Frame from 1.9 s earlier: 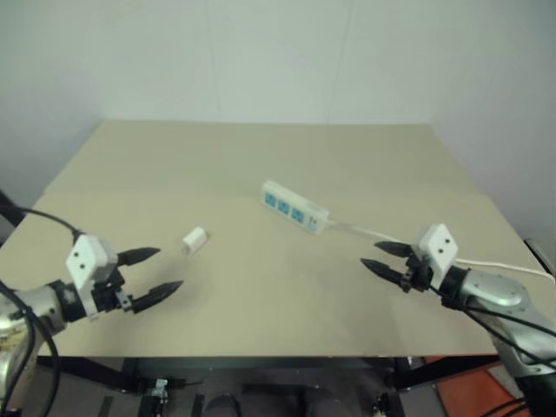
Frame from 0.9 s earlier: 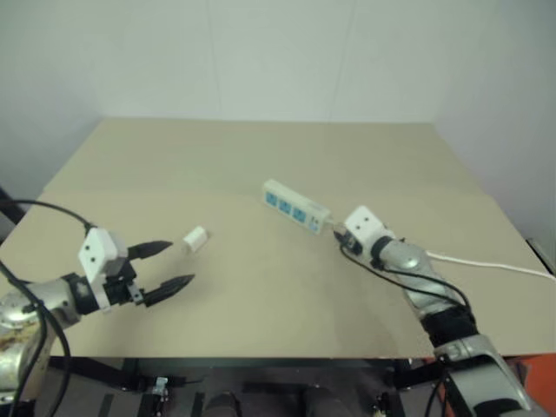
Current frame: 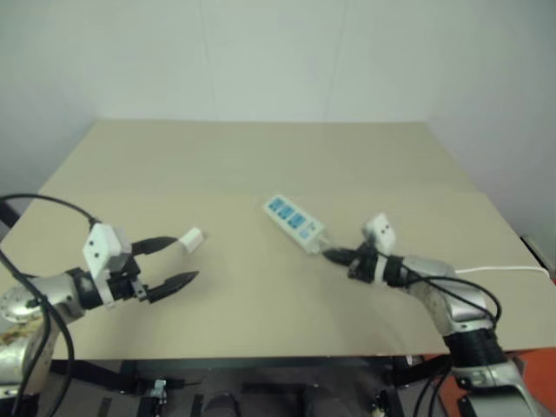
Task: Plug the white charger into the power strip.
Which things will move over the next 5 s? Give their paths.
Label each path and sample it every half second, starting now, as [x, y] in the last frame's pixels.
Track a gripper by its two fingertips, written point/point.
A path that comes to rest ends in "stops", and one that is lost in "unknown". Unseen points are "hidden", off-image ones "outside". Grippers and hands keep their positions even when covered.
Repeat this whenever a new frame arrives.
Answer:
white power strip with blue sockets: [294, 223] [299, 232] [301, 234] [295, 233] [280, 239] [268, 271] [261, 284] [258, 281] [257, 279] stops
white charger: [191, 240] [195, 239] [195, 239] [188, 242] [179, 246] stops
left gripper: [178, 239]/[199, 272] [184, 230]/[204, 265] [190, 230]/[208, 265] [191, 232]/[208, 267] [190, 233]/[206, 268] [186, 232]/[200, 268] [190, 211]/[207, 239] [178, 208]/[202, 226] [162, 217]/[189, 232] [168, 230]/[194, 245] [175, 238]/[199, 252]
right gripper: [326, 250]/[321, 253] [355, 249]/[337, 267] [333, 236]/[306, 252] [320, 238]/[292, 251] [308, 243]/[284, 258] [299, 262]/[287, 290] [292, 268]/[286, 302] [289, 266]/[282, 300] stops

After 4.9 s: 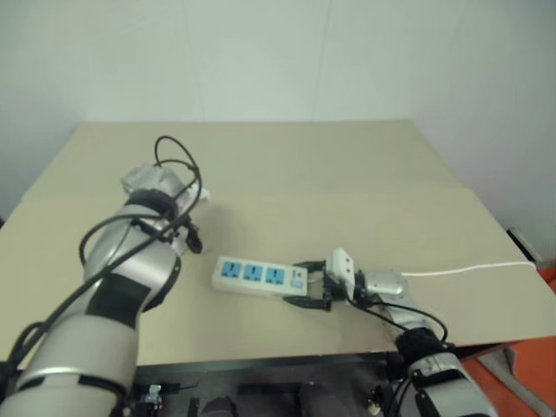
white power strip with blue sockets: [260, 277] [260, 276] [261, 277] [260, 278] [259, 280] [259, 281] [260, 283] [259, 286] [257, 290] [253, 293] [250, 296]
white charger: [181, 242] [182, 242] [202, 196] [229, 180] [257, 219] [271, 260] [277, 269] [280, 270] [278, 262] [272, 253] [270, 253]
left gripper: [174, 238]/[199, 253] [182, 239]/[197, 248] [207, 188]/[217, 193] [236, 167]/[242, 173] [262, 205]/[268, 219] [279, 247]/[281, 264] [285, 258]/[287, 274] [289, 259]/[290, 274] [287, 250]/[288, 266] [280, 240]/[283, 256] [278, 239]/[281, 255]
right gripper: [292, 265]/[282, 298] [293, 266]/[282, 299] [293, 267]/[283, 300] [293, 268]/[284, 301] [292, 268]/[283, 302] [292, 269]/[282, 303] [293, 270]/[283, 304] [293, 271]/[283, 306] [290, 273]/[282, 309] [284, 275]/[279, 310] [281, 275]/[276, 312]

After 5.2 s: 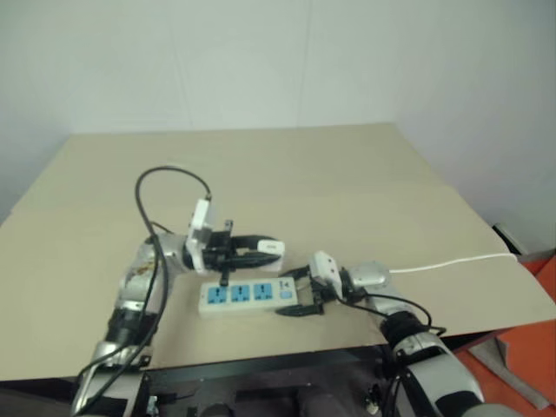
white charger: [270, 255] [268, 278] [268, 285] [268, 285] [268, 286] [264, 289] [258, 291] [258, 293] [260, 293] [261, 294] [269, 293]
left gripper: [278, 241]/[281, 257] [275, 265]/[277, 281] [276, 274]/[279, 289] [276, 274]/[279, 289] [276, 274]/[278, 289] [271, 277]/[273, 293] [264, 279]/[267, 296] [264, 281]/[267, 297] [265, 281]/[268, 300] [262, 257]/[267, 294] [218, 217]/[221, 254]
right gripper: [280, 275]/[275, 312] [281, 275]/[275, 312] [281, 275]/[275, 312] [281, 275]/[275, 312] [280, 276]/[275, 312] [276, 278]/[272, 313] [275, 279]/[271, 314] [275, 279]/[271, 315] [275, 279]/[273, 315] [276, 279]/[273, 315] [290, 277]/[287, 314]

